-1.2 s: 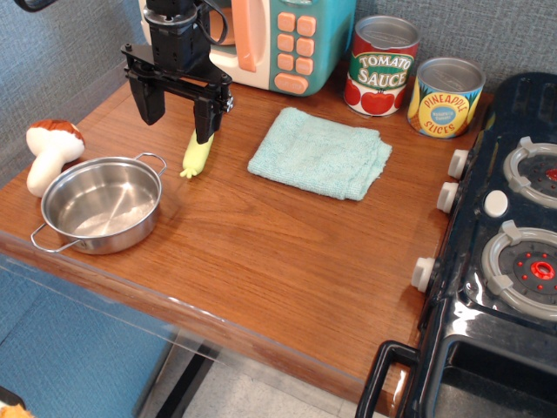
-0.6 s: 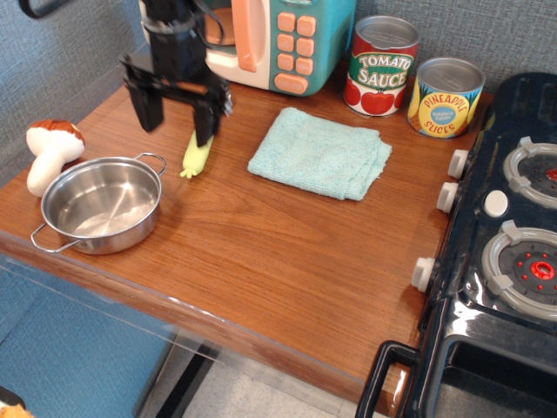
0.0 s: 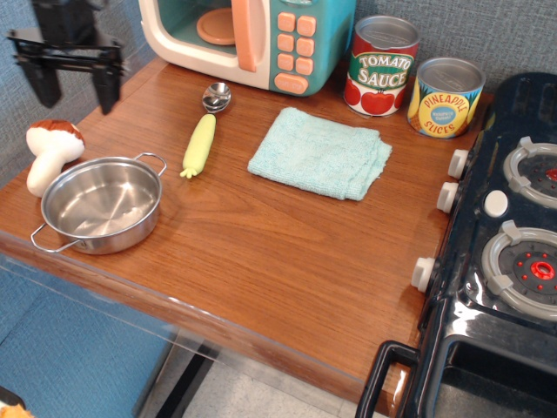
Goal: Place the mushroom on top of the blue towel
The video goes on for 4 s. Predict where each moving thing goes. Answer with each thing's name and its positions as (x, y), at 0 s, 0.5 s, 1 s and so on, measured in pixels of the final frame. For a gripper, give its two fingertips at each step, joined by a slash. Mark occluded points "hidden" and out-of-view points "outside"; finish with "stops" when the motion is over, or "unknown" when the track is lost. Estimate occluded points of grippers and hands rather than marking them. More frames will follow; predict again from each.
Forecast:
white and brown toy mushroom: (53, 154) (53, 154) (44, 155) (91, 117) (137, 78) (254, 100) (307, 119) (312, 135) (306, 134)
black robot gripper: (50, 106)/(108, 112) (27, 120)/(83, 128) (21, 133)/(75, 144) (73, 92)/(117, 100) (124, 51)/(158, 57) (242, 77)/(276, 84) (292, 93)/(332, 101) (287, 101)/(342, 112) (278, 108)/(335, 122)

